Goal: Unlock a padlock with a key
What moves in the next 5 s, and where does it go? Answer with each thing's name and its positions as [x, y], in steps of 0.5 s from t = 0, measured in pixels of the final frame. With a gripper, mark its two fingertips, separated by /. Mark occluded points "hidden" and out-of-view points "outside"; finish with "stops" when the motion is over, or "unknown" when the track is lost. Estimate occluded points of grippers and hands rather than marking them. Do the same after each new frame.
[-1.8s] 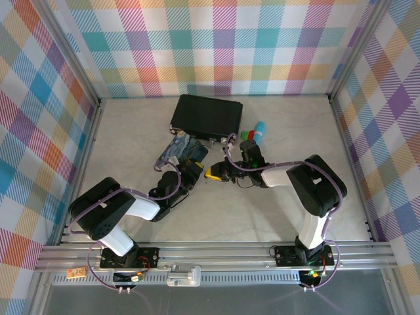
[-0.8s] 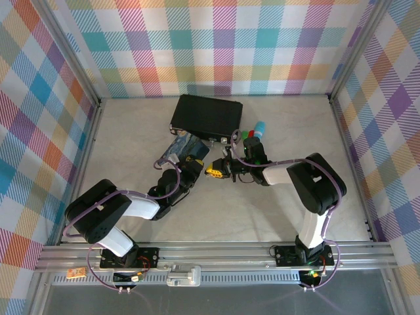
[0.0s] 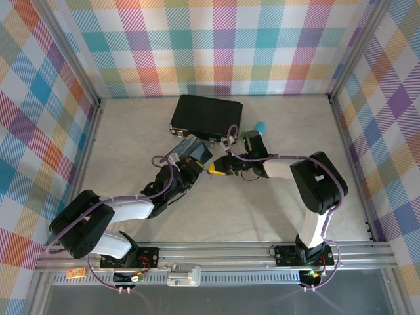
blue Starry Night tin box: [186, 152] [187, 153] [185, 154] [176, 157] [175, 157] [175, 157] [173, 159] [169, 160] [168, 161] [167, 162] [169, 158]
small black padlock: [199, 165] [199, 166] [199, 167] hidden hidden hidden hidden hidden hidden hidden [189, 171]
small silver keys on ring: [209, 174] [209, 175] [209, 177] [212, 182] [215, 183] [216, 182] [217, 180] [215, 180] [209, 179] [203, 179] [203, 177]
left gripper: [199, 163]/[200, 167] [198, 163]/[200, 168] [196, 166]/[198, 171] [190, 176]/[191, 182] [189, 178]/[191, 183] [192, 177]/[193, 182] [197, 177]/[198, 182] [194, 176]/[194, 181] [190, 175]/[190, 180] [186, 173]/[186, 179] [190, 167]/[188, 173]
right gripper: [208, 170]/[208, 172] [208, 170]/[208, 172] [208, 172]/[208, 174] [212, 178]/[212, 181] [215, 180]/[215, 182] [216, 178]/[216, 180] [217, 177]/[217, 179] [215, 176]/[215, 178] [209, 175]/[209, 177] [203, 175]/[203, 177] [203, 173]/[203, 175]

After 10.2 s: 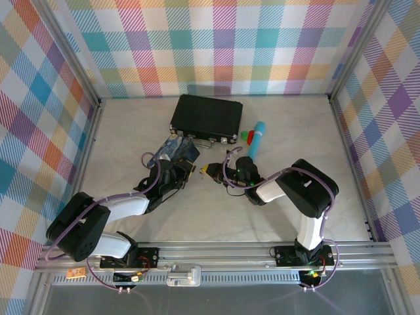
blue Starry Night tin box: [175, 154] [175, 152] [175, 152] [176, 151] [176, 151] [178, 152] [180, 152] [182, 154] [185, 158] stops
small black padlock: [192, 169] [195, 168] [195, 168] [195, 167] [195, 167] [195, 167] [195, 167] [194, 172] [194, 181] stops
small silver keys on ring: [201, 173] [202, 173] [201, 171] [200, 170] [199, 169] [199, 170] [199, 170] [198, 176] [198, 186] stops
left gripper: [192, 165]/[190, 173] [194, 165]/[193, 171] [194, 164]/[193, 171] [194, 164]/[193, 170] [194, 163]/[193, 170] [194, 164]/[194, 170] [194, 164]/[194, 170] [194, 169]/[193, 175] [194, 178]/[191, 184] [195, 177]/[188, 187] [183, 170]/[173, 183]
right gripper: [201, 169]/[201, 171] [203, 169]/[203, 171] [202, 168]/[202, 170] [201, 167]/[201, 169] [199, 166]/[199, 168] [199, 167]/[199, 169] [199, 168]/[199, 170] [207, 169]/[205, 173] [218, 164]/[218, 173] [218, 164]/[221, 174] [206, 179]/[209, 188]

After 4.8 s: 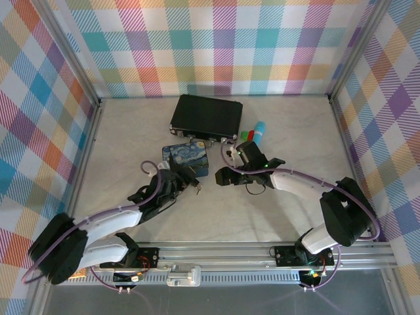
left gripper: [195, 173]/[184, 186] [164, 166]/[156, 179] [157, 156]/[149, 171] [161, 154]/[153, 168] [165, 154]/[157, 166] [168, 154]/[162, 165] [166, 151]/[158, 163] [166, 170]/[159, 184] [181, 177]/[173, 191] [184, 171]/[177, 186] [186, 168]/[179, 183]
right gripper: [219, 173]/[219, 182] [187, 188]/[195, 196] [188, 190]/[197, 197] [190, 186]/[200, 192] [192, 183]/[200, 187] [192, 181]/[198, 183] stops

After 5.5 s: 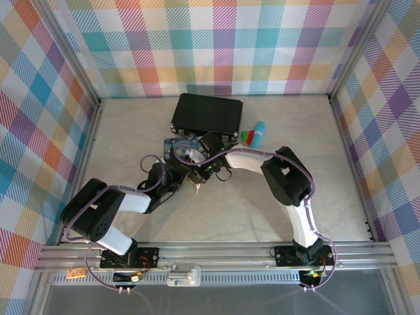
blue Starry Night tin box: [185, 154] [186, 154] [186, 155] [182, 159] stops
small black padlock: [194, 179] [193, 177] [189, 176] [183, 181] [177, 182] [170, 184] [189, 187] [209, 189] [225, 191] [228, 189] [229, 188]
small silver keys on ring: [198, 187] [197, 186] hidden [190, 187] [186, 187] [182, 186] [197, 191] [212, 196] [225, 199] [228, 197] [229, 196]
left gripper: [188, 167]/[180, 182] [189, 168]/[182, 182] [187, 170]/[180, 182] [181, 176]/[176, 180] [174, 178]/[170, 182] [167, 180]/[164, 184] [188, 182]/[185, 186] [209, 185]/[205, 187] [225, 182]/[219, 184] [215, 158]/[207, 163] [169, 156]/[159, 161]
right gripper: [191, 180]/[197, 182] [191, 179]/[198, 181] [192, 171]/[198, 177] [194, 151]/[196, 158] [191, 153]/[194, 160] [189, 156]/[192, 162] [213, 155]/[216, 162] [237, 155]/[240, 162] [258, 154]/[261, 162] [268, 154]/[270, 162] [274, 157]/[276, 165]

